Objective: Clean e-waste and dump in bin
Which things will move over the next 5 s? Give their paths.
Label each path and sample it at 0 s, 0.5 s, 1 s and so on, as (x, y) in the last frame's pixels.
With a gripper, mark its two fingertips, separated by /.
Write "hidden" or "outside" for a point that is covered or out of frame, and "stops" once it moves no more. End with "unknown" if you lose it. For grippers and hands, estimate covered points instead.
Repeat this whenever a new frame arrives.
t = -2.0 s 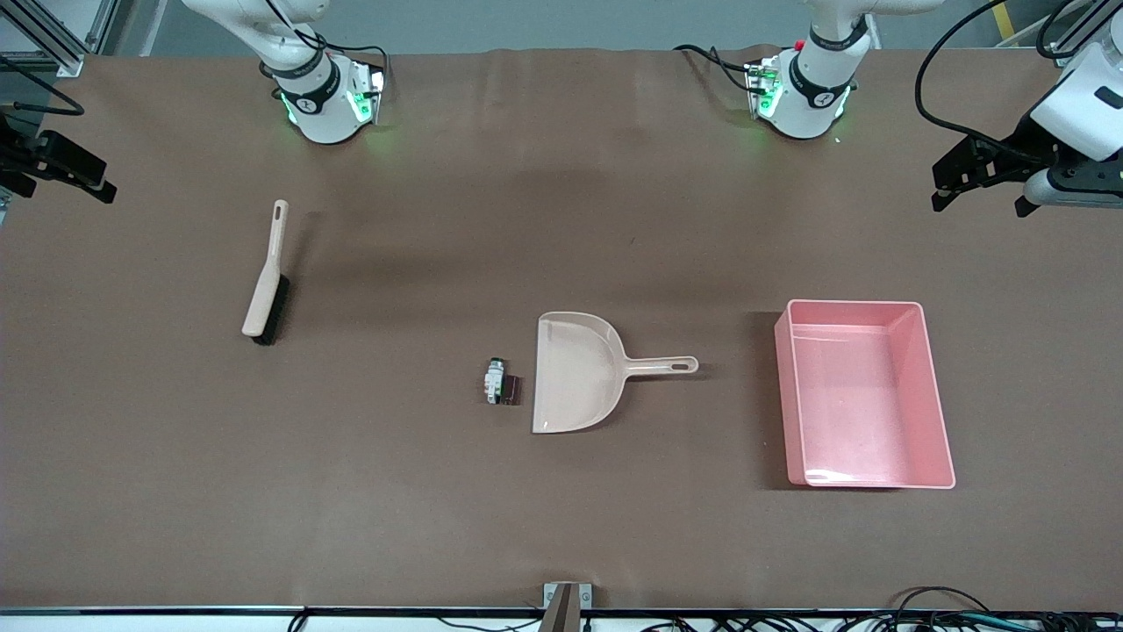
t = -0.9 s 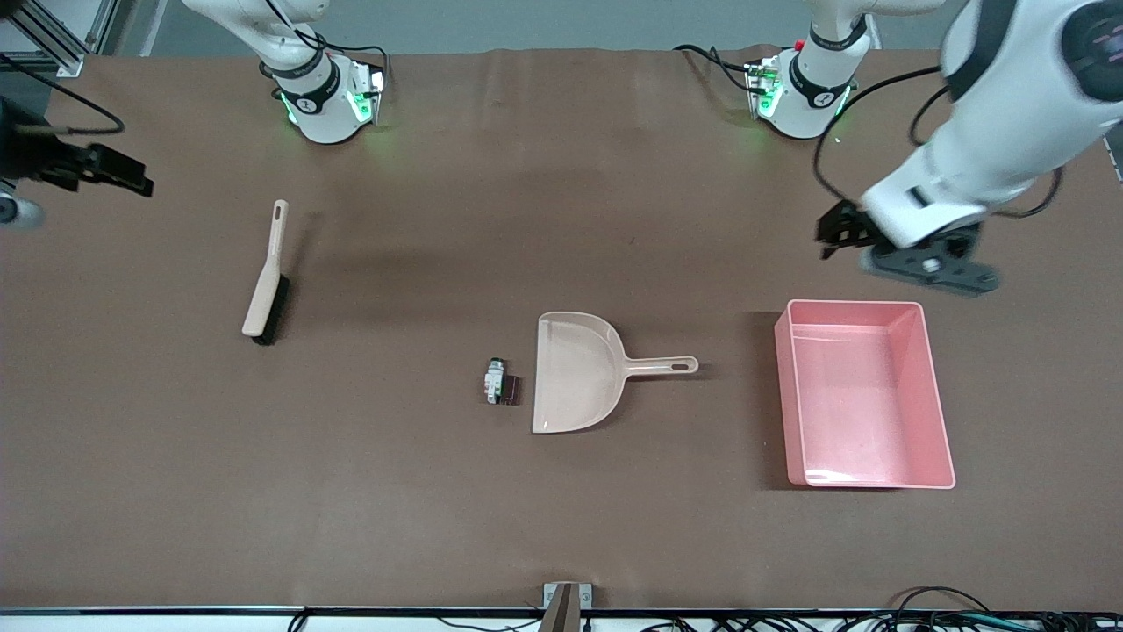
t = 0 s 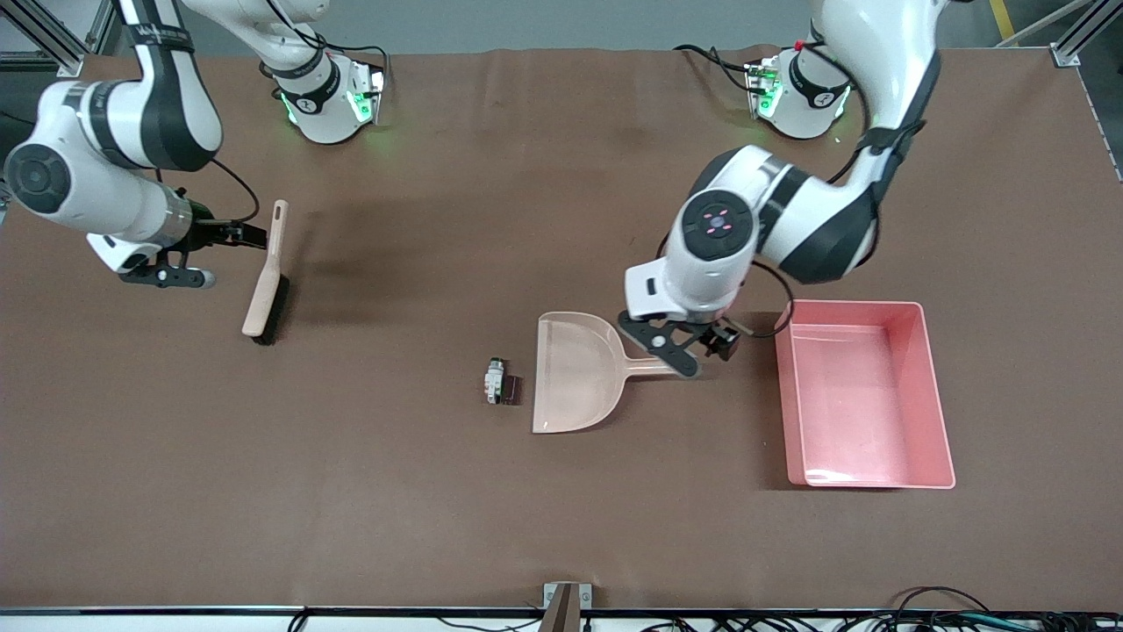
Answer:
beige hand brush: (269, 281) (269, 281) (269, 281) (265, 279) (264, 279) (263, 280) (263, 281) (290, 302) (359, 313) (442, 317) (468, 328)
robot's left gripper: (661, 318)/(707, 351) (644, 332)/(669, 374) (645, 343)/(655, 381) (646, 352)/(652, 387) (644, 353)/(648, 384) (641, 355)/(644, 382) (637, 358)/(639, 382) stops
robot's right gripper: (212, 241)/(262, 244) (244, 234)/(289, 235) (249, 243)/(293, 243) (232, 250)/(273, 248) (241, 252)/(274, 250) (257, 254)/(272, 252) (260, 254)/(271, 253) (286, 274)/(298, 274) (353, 283)/(365, 283) (444, 288)/(456, 290) (469, 305)/(481, 307)

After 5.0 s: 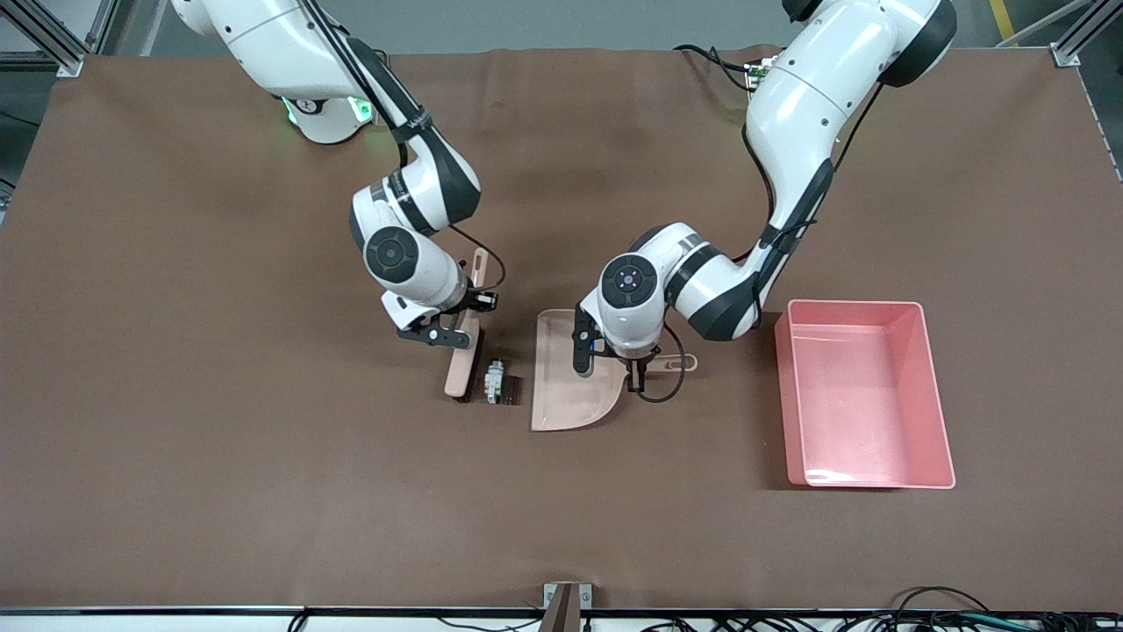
beige hand brush: (469, 328) (481, 335) (492, 334) (512, 335) (529, 335) (547, 335) (546, 336) (522, 339) (446, 335) (342, 303) (256, 278)
beige dustpan: (591, 369) (596, 368) (593, 365) (591, 365) (591, 365) (591, 365) (591, 368) (588, 375) (588, 383) (631, 398) (753, 414)
white and orange electronic part: (495, 381) (496, 381) (505, 381) (524, 383) (540, 386) (556, 388) (560, 392) (556, 398) (555, 406) (600, 423) (725, 443)
dark cylindrical capacitor: (512, 390) (513, 390) (519, 390) (539, 394) (564, 398) (589, 402) (589, 404) (586, 412) (584, 420) (632, 438) (764, 454)
robot's left gripper: (636, 362)/(636, 378) (640, 359)/(641, 375) (637, 357)/(637, 374) (636, 357)/(636, 373) (636, 357)/(636, 373) (636, 357)/(637, 373) (638, 358)/(639, 374) (634, 366)/(635, 383) (634, 376)/(634, 393) (680, 385)/(683, 404) (809, 391)/(817, 411)
robot's right gripper: (469, 305)/(481, 307) (480, 311)/(492, 313) (491, 309)/(504, 310) (511, 311)/(524, 313) (533, 309)/(545, 311) (549, 310)/(561, 312) (555, 311)/(567, 313) (524, 312)/(537, 314) (443, 305)/(456, 306) (345, 273)/(358, 274) (224, 245)/(236, 246)

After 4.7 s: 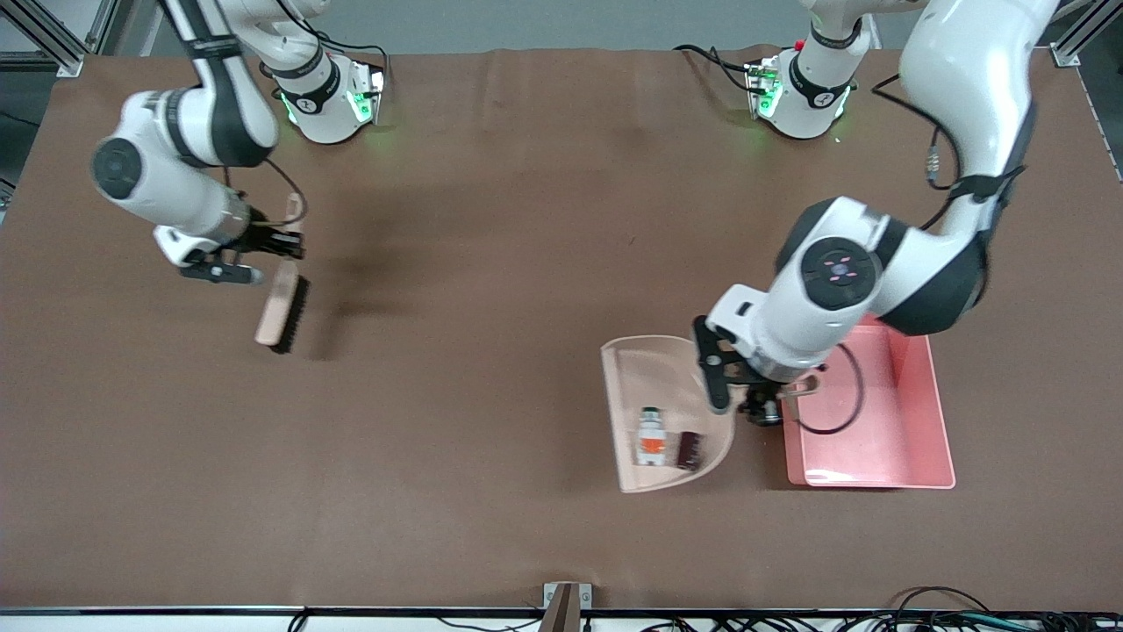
beige hand brush: (286, 281) (228, 276) (241, 278) (260, 281) stops
beige dustpan: (681, 409) (823, 419) (889, 403) (948, 384) (961, 386) (968, 397) (977, 403) (973, 417) (834, 411) (705, 390) (667, 384)
white and orange electronic part: (651, 437) (797, 448) (860, 433) (914, 416) (924, 418) (911, 430) (852, 427) (814, 424) hidden (812, 421) (812, 421)
dark cylindrical capacitor: (690, 451) (837, 458) (898, 443) (951, 427) (953, 423) (934, 430) (877, 422) (843, 421) (862, 451) (877, 468) (879, 470)
robot's left gripper: (736, 390)/(742, 410) (883, 393)/(892, 414) (933, 378)/(939, 399) (1011, 375)/(1016, 395) (1030, 379)/(1034, 399) (1039, 390)/(1042, 411) (1049, 400)/(1050, 420) (1058, 416)/(1061, 438) (910, 406)/(915, 428) (744, 376)/(747, 395) (696, 373)/(697, 391)
robot's right gripper: (290, 254)/(302, 255) (222, 247)/(234, 248) (251, 249)/(262, 251) (259, 255)/(271, 256) (242, 250)/(280, 255) (205, 231)/(253, 237) (137, 182)/(199, 186) (61, 193)/(134, 198) (23, 242)/(100, 247) stops

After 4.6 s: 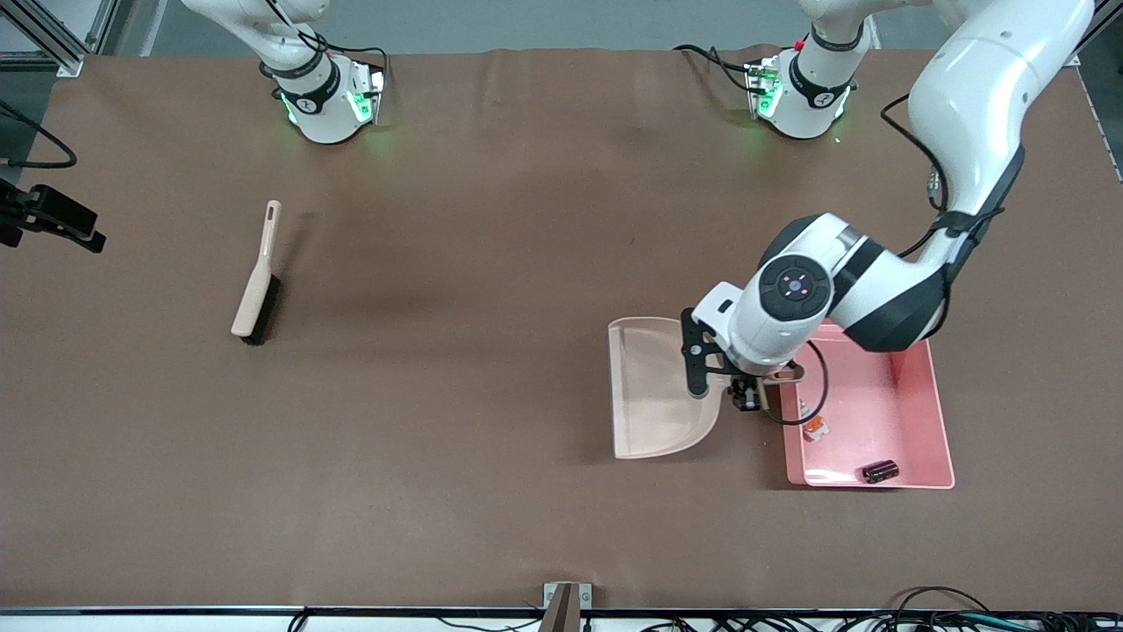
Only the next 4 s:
beige dustpan: (679, 384) (663, 384) (647, 384) (632, 384) stops
robot's left gripper: (731, 373)/(733, 392) (688, 373)/(688, 390) (677, 379)/(677, 395) (680, 373)/(680, 408) (722, 392)/(747, 442) (811, 375)/(875, 406) (893, 333)/(969, 341) (951, 273)/(1026, 269) (913, 226)/(987, 228)
robot's right gripper: (22, 240)/(99, 246) (20, 238)/(97, 244) (25, 228)/(101, 235) (25, 227)/(101, 233) (41, 229)/(115, 232) (45, 229)/(118, 231) (44, 228)/(117, 231) (37, 217)/(109, 222) (36, 209)/(107, 214)

